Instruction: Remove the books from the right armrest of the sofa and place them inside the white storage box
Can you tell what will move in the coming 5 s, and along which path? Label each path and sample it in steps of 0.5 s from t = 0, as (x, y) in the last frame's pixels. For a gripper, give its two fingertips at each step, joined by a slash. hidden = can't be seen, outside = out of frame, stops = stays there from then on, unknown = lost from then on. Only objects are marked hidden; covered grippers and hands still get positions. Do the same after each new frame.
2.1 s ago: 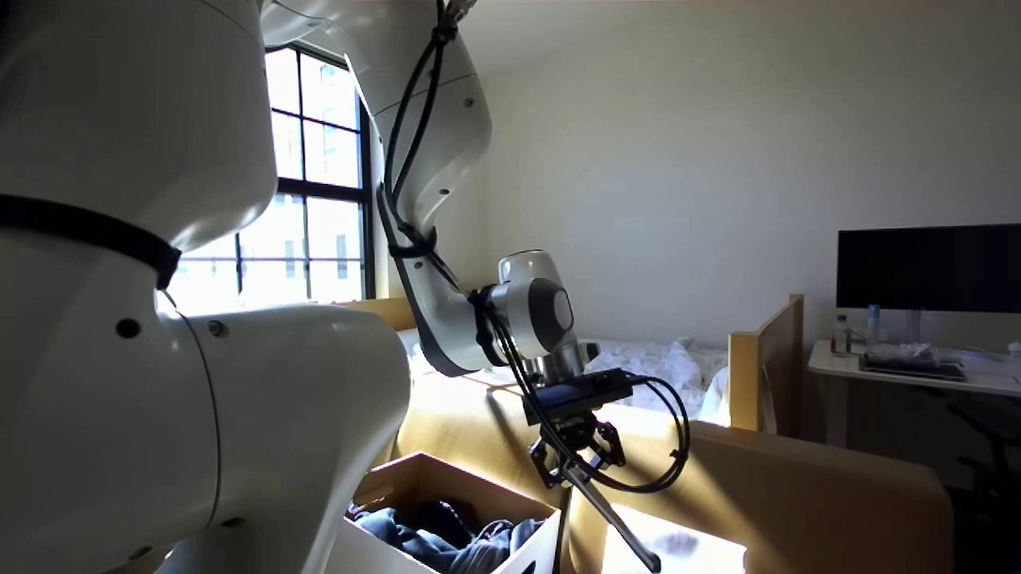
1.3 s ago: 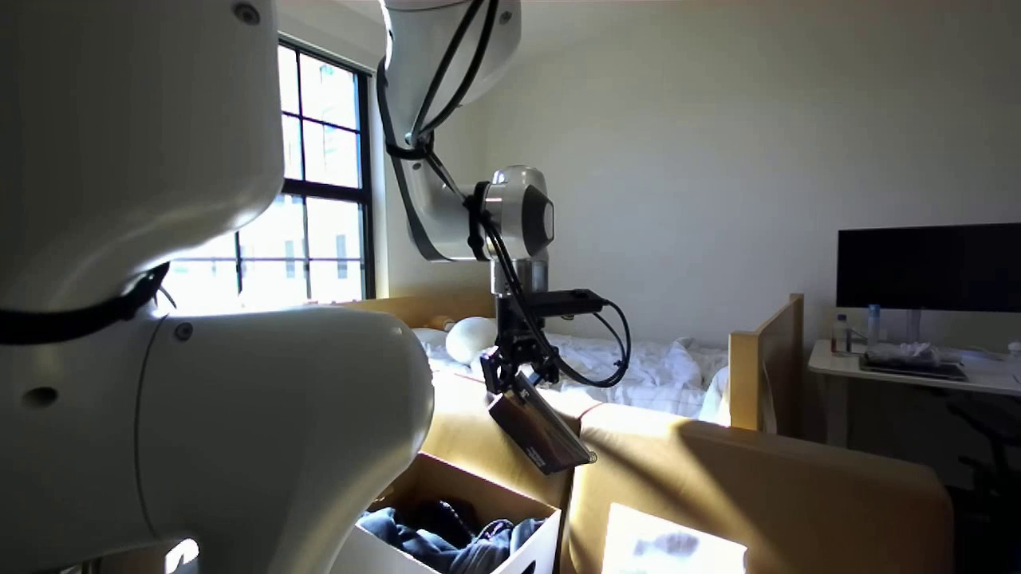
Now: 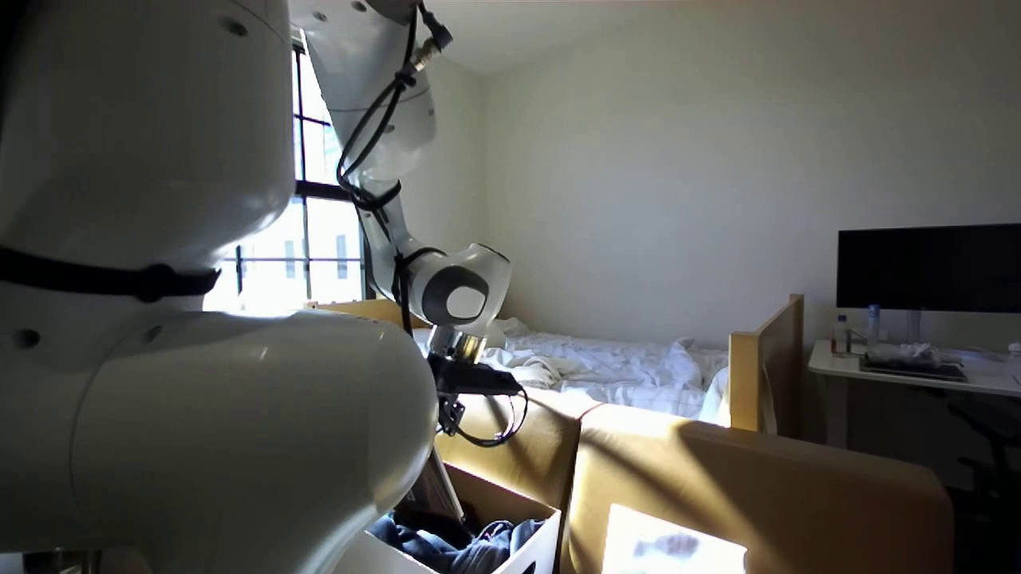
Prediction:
thin dark book: (428, 486) (437, 511) (447, 536) (438, 542) (423, 552) stops
gripper: (412, 450)/(411, 450) (416, 507)/(415, 508) (414, 516)/(407, 516) (434, 477)/(410, 481) (464, 421)/(429, 431) (543, 407)/(501, 423) (688, 415)/(635, 445) (734, 398)/(673, 433) (768, 425)/(698, 454) (890, 425)/(804, 449) (935, 451)/(837, 477)

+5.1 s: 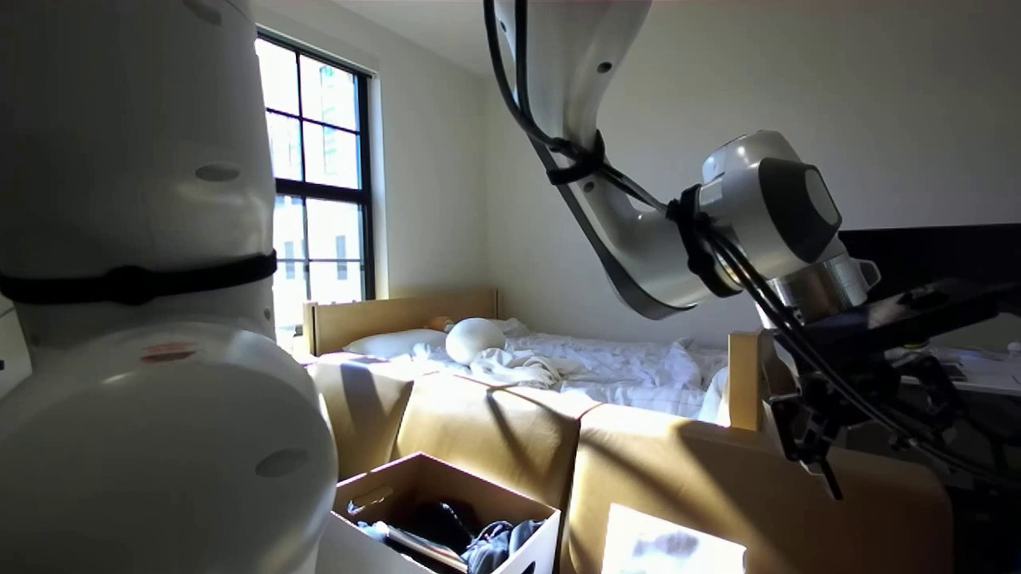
gripper: (943, 471)/(841, 495) outside outside outside outside outside outside outside outside outside outside

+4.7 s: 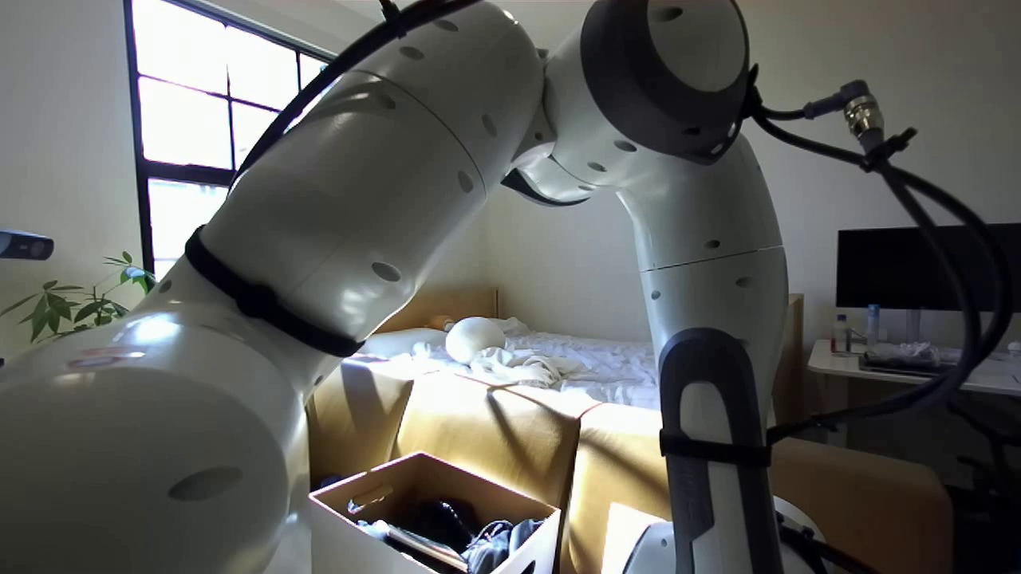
yellow and white paperback book: hidden hidden hidden hidden (681, 571) (646, 572) (654, 571) (647, 517) (537, 432) (489, 401) (477, 445)
gripper: outside outside outside outside (708, 563)/outside outside outside (656, 498)/(632, 504) (545, 388)/(526, 392) (498, 385)/(480, 388) (470, 419)/(451, 426)

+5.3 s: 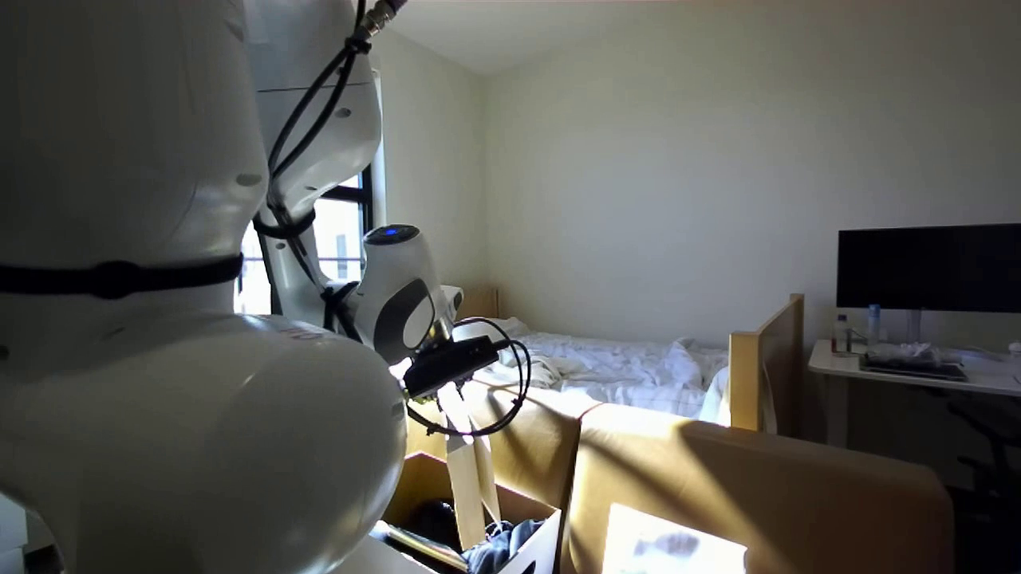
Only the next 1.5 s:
yellow and white paperback book: (469, 474) (472, 515) (474, 541) (474, 541)
gripper: (457, 399)/(440, 407) (450, 393)/(434, 403) (422, 380)/(405, 390) (519, 385)/(502, 396)

